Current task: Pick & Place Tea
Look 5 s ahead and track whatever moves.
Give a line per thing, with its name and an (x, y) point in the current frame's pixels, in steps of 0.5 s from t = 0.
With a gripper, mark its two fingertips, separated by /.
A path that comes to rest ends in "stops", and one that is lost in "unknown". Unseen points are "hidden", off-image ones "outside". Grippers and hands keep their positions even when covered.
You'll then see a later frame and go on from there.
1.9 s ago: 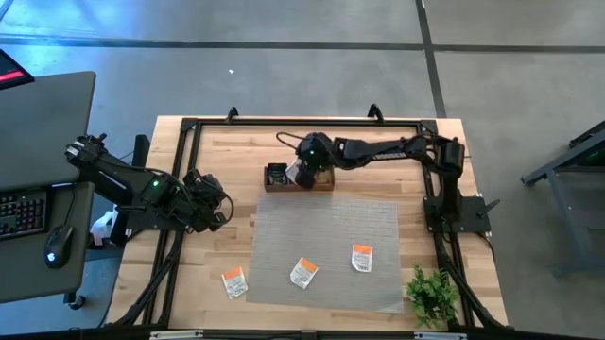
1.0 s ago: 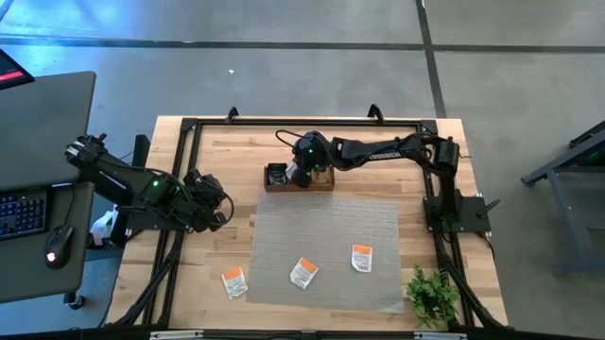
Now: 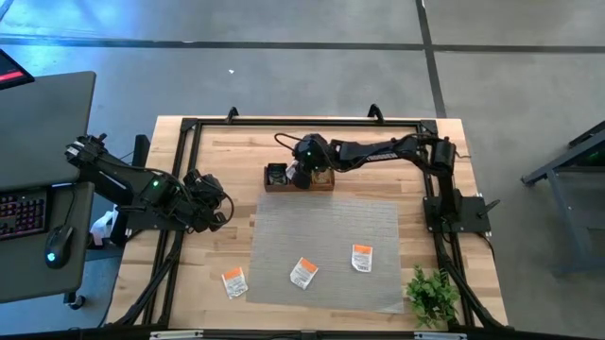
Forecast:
white and orange tea packet: (362, 258) (362, 258) (362, 258) (362, 258) (362, 258) (362, 258) (362, 258) (362, 258) (361, 259) (361, 260) (347, 247)
robot's right gripper: (293, 167)/(297, 159) (293, 161)/(294, 160) (298, 159)/(299, 159) (303, 157)/(303, 157) (299, 160)/(302, 158) (286, 194)/(287, 187) (320, 248)/(319, 238) (363, 257)/(356, 250) (356, 264)/(348, 257) (358, 263)/(353, 260) (352, 263)/(352, 263)

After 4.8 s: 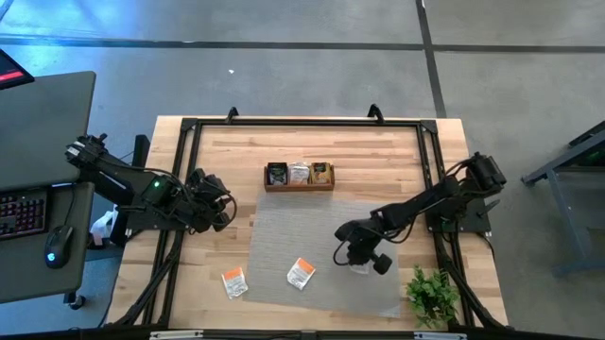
white and orange tea packet: (360, 261) (328, 226) (296, 191) (284, 175) (286, 173) (288, 173) (290, 174) (297, 173) stops
robot's right gripper: (355, 262)/(354, 261) (336, 247)/(335, 247) (294, 170)/(294, 170) (293, 163)/(293, 162) (291, 164)/(293, 163) (289, 159)/(294, 154) (288, 170)/(288, 169) (298, 159)/(299, 159) (292, 168)/(292, 167) (285, 230)/(284, 227) (291, 276)/(286, 267)

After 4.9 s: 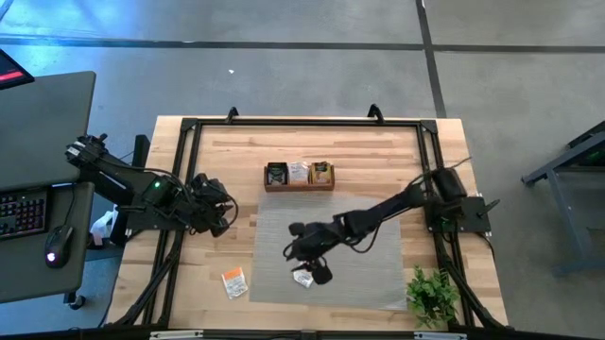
white and orange tea packet: (307, 271) (307, 271) (307, 271) (305, 256) (301, 219) (296, 181) (293, 168) (292, 171) (295, 171) stops
robot's right gripper: (292, 271)/(287, 262) (292, 282)/(287, 272) (297, 279)/(291, 270) (303, 273)/(299, 265) (297, 260)/(297, 258) (298, 161)/(298, 161) (295, 162)/(297, 161) (293, 160)/(298, 157) (288, 173)/(289, 172) (296, 166)/(297, 165) (290, 167)/(290, 167)

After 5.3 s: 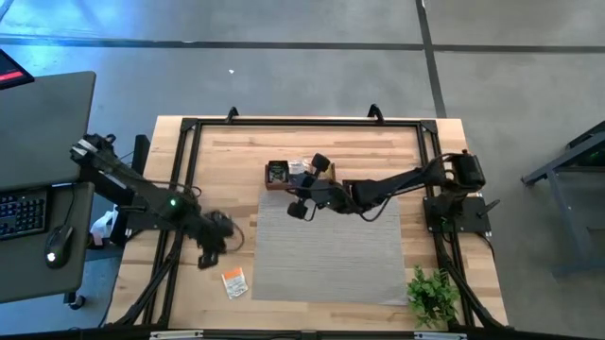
white and orange tea packet: (234, 282) (234, 282) (234, 282) (234, 283) (234, 284) (244, 270) (266, 232) (292, 187) (300, 171) stops
robot's left gripper: (226, 245)/(226, 251) (237, 275)/(233, 280) (247, 279)/(242, 284) (248, 281)/(243, 286) (247, 281)/(243, 286) (248, 279)/(247, 279) (269, 232)/(269, 232) (290, 183)/(290, 183) (296, 157)/(296, 157) stops
robot's right gripper: (287, 174)/(287, 174) (289, 176)/(289, 175) (288, 177)/(288, 177) (293, 200)/(293, 200) (297, 215)/(297, 215) (297, 215)/(297, 215) (298, 214)/(298, 213) (316, 201)/(316, 200) (332, 190)/(332, 189) (319, 185)/(319, 185) (315, 189)/(315, 189)

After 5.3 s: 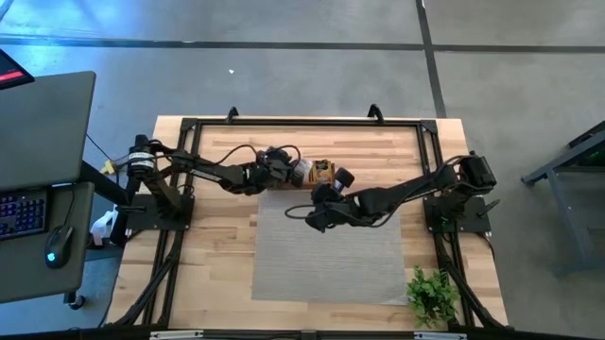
robot's left gripper: (293, 157)/(297, 160) (280, 141)/(285, 146) (239, 139)/(243, 144) (235, 138)/(239, 143) (236, 138)/(240, 143) (235, 138)/(239, 144) (233, 137)/(237, 142) (225, 141)/(228, 147) (216, 155)/(218, 162) (230, 164)/(231, 170) (235, 167)/(237, 172)
robot's right gripper: (315, 188)/(315, 188) (313, 196)/(314, 196) (301, 186)/(301, 186) (300, 178)/(300, 178) (298, 178)/(298, 178) (298, 174)/(298, 174) (296, 179)/(296, 179) (312, 165)/(312, 165) (357, 172)/(357, 172) (377, 177)/(377, 177) (382, 169)/(382, 168)

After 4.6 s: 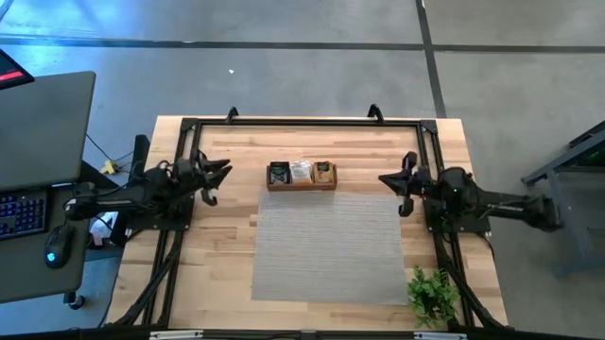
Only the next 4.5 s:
robot's left gripper: (230, 163)/(232, 168) (236, 169)/(238, 174) (239, 175)/(240, 180) stops

